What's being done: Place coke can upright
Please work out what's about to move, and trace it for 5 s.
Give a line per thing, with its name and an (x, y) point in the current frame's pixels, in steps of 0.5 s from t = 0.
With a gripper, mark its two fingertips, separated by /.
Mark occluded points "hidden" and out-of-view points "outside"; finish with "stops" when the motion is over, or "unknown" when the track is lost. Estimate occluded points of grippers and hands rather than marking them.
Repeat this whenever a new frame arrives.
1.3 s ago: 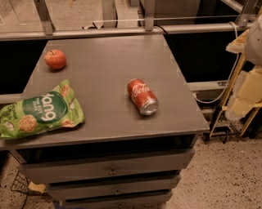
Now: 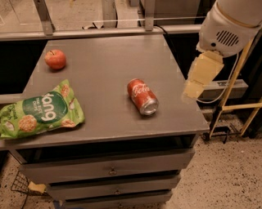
red Coca-Cola can: (143, 97) (143, 97) (143, 97) (143, 97) (143, 97) (143, 97) (143, 97) (144, 96) (144, 92) (144, 79) (142, 71)
robot gripper: (187, 100)/(199, 54) (171, 93)/(188, 57) (148, 90)/(176, 61) (128, 90)/(168, 67) (121, 93)/(165, 76) (118, 96)/(160, 82) (120, 99)/(156, 88) (128, 98)/(152, 89) (131, 93)/(149, 85) (130, 77)/(144, 71) (130, 70)/(142, 62)

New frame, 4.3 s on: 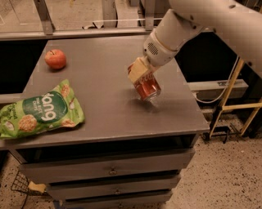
red Coca-Cola can: (144, 81) (143, 74) (142, 69) (140, 66) (140, 68) (141, 71) (142, 75) (141, 77) (140, 79) (139, 81) (138, 82)
robot gripper: (131, 80)/(145, 74) (130, 72)/(143, 65) (131, 67)/(141, 57) (129, 67)/(141, 52) (130, 69)/(142, 53) (131, 72)/(144, 56) (132, 75)/(146, 60) (131, 78)/(146, 62) (131, 80)/(146, 64) (130, 84)/(147, 64) (130, 89)/(150, 61)

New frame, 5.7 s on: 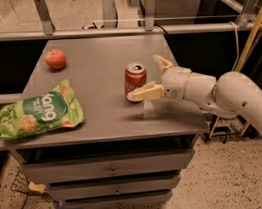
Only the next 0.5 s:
robot gripper: (129, 97)/(155, 58) (147, 90)/(169, 49)

